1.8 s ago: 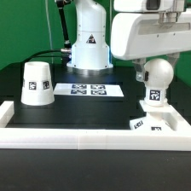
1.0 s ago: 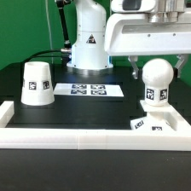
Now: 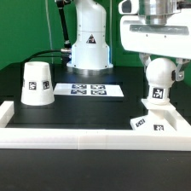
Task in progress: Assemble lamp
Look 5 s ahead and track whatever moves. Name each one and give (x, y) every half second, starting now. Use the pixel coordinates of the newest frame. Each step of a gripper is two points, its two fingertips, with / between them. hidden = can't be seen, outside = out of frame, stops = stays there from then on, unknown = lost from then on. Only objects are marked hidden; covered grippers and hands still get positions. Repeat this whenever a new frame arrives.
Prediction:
white lamp bulb: (160, 80) (159, 81) (159, 82) (159, 82) (159, 82) (159, 82) (155, 82) stops
white lamp base: (155, 119) (154, 120) (154, 120) (154, 120) (154, 120) (154, 120) (151, 121) (150, 121) stops
gripper: (152, 74)/(175, 79) (154, 74)/(177, 80) (147, 76)/(180, 79) (145, 79)/(181, 77) (148, 80)/(178, 76) (154, 80)/(173, 75) (157, 81)/(166, 76) (161, 84)/(152, 78) (161, 85)/(145, 79) (162, 85)/(149, 79) (158, 85)/(149, 79)

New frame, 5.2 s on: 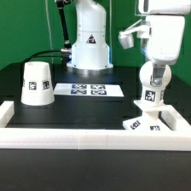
white lamp bulb: (155, 82) (157, 82) (158, 82) (158, 82) (158, 82) (160, 81) (162, 81) (161, 81) (156, 82) (157, 83) (159, 83)
white lamp base: (149, 121) (153, 120) (154, 120) (155, 121) (155, 121) (156, 120) (156, 119) (155, 119) (151, 121) (152, 121) (153, 122)
gripper: (156, 85)/(151, 79) (150, 84)/(162, 80) (147, 83)/(166, 81) (143, 81)/(171, 81) (143, 82)/(174, 83) (146, 81)/(175, 83) (153, 79)/(176, 83) (159, 78)/(175, 83) (156, 78)/(180, 84) (152, 80)/(185, 82) (151, 78)/(187, 78)

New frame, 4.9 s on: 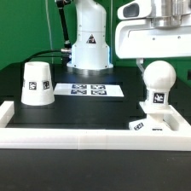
gripper: (151, 80)/(187, 80) (148, 73)/(183, 72) (147, 73)/(182, 72) (111, 66)/(143, 66) (99, 67)/(131, 66) (56, 62)/(85, 62) (43, 62)/(73, 62) (38, 59)/(66, 59) (36, 65)/(63, 65) (37, 70)/(63, 71) (47, 72)/(54, 72)

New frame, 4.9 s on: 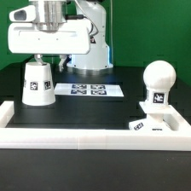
white lamp shade: (39, 84) (49, 85) (71, 79) (81, 68) (101, 55) (138, 28) (146, 38) (155, 48) (162, 58) (160, 72) (159, 86)
gripper: (44, 71)/(56, 71) (58, 73)/(60, 73) (86, 65)/(88, 65) (99, 50)/(101, 50) (118, 42)/(120, 41) (158, 6)/(160, 6) (172, 8)/(175, 7) (177, 15)/(179, 15) (182, 40)/(184, 40) (179, 60)/(182, 59) (172, 60)/(183, 59)

